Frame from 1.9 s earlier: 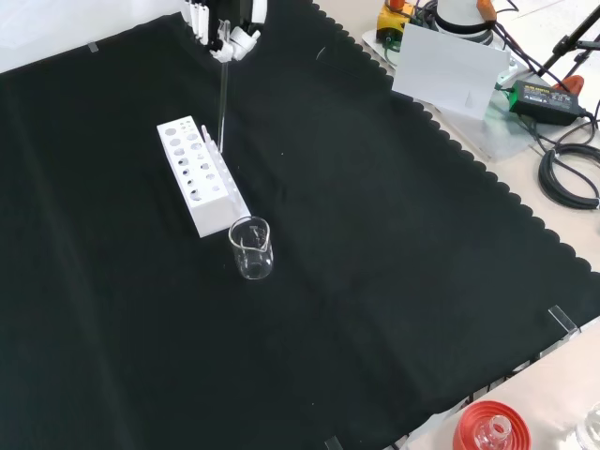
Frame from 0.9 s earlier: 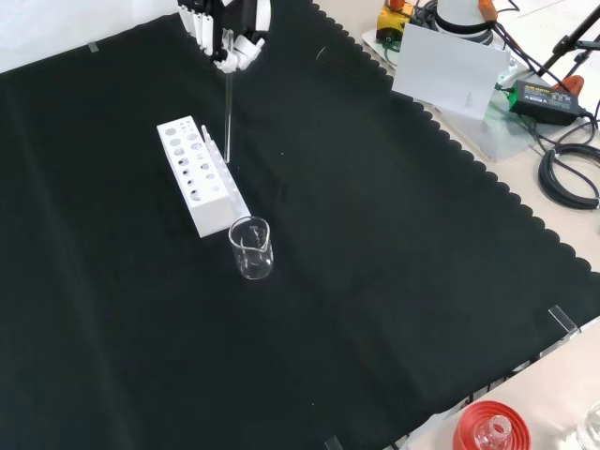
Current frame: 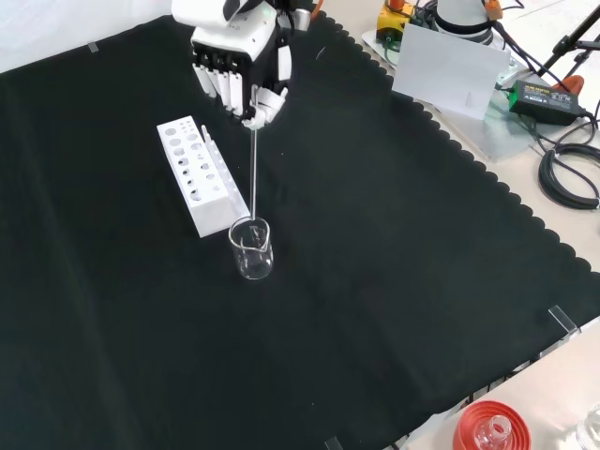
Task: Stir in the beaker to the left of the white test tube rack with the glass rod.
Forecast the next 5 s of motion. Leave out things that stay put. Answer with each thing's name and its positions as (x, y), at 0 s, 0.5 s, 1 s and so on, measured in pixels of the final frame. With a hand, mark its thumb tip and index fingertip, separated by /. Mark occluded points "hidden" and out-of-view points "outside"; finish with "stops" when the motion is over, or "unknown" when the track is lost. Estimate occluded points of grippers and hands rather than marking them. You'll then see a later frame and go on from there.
glass stirring rod: (254, 153) (256, 170) (249, 171) (243, 172) (246, 185) (249, 198) (252, 210) (238, 207) (229, 199) (235, 191) (251, 199)
white five-fingered robot hand: (248, 123)/(249, 112) (251, 142)/(252, 132) (244, 144)/(244, 135) (237, 146)/(236, 137) (240, 160)/(239, 152) (243, 174)/(241, 166) (247, 188)/(244, 181) (230, 186)/(226, 179) (219, 178)/(215, 171) (226, 166)/(222, 159) (244, 175)/(241, 168)

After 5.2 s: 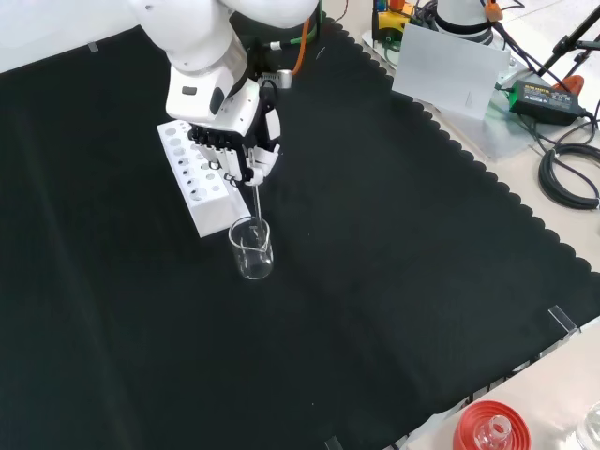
glass stirring rod: (258, 203) (241, 217) (243, 208) (246, 199) (249, 206) (243, 209) (232, 206) (232, 197) (247, 203) (257, 208) (259, 211)
white five-fingered robot hand: (251, 181)/(248, 174) (233, 191)/(230, 185) (236, 183)/(232, 177) (238, 175)/(234, 168) (242, 182)/(238, 176) (236, 186)/(232, 179) (224, 184)/(219, 177) (224, 176)/(220, 170) (241, 182)/(237, 175) (251, 187)/(248, 180) (256, 189)/(254, 182)

